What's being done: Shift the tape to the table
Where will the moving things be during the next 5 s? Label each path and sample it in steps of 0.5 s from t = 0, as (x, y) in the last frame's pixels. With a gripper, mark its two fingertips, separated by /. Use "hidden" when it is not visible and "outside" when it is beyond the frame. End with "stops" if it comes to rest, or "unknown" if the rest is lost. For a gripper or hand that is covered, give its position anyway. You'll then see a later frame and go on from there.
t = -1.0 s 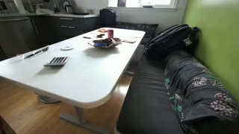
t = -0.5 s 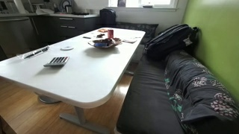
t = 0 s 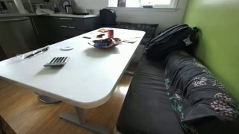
gripper: outside outside outside outside outside (83, 15)/(73, 14) (108, 18)/(98, 21) (110, 19)/(100, 22) (101, 32)/(96, 33) (102, 41)/(98, 40) (104, 45)/(102, 45)

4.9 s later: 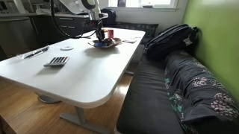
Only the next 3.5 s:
blue tape roll: (101, 45) (101, 43) (97, 36) (96, 36) (94, 38) (96, 43) (100, 49) (104, 53)
gripper: (104, 44)/(101, 43) (104, 45)/(103, 45) (100, 37)/(100, 37) (99, 36)/(98, 36) (94, 40)/(94, 40) (96, 39)/(96, 39) (102, 42)/(103, 43) (100, 55)/(101, 55)

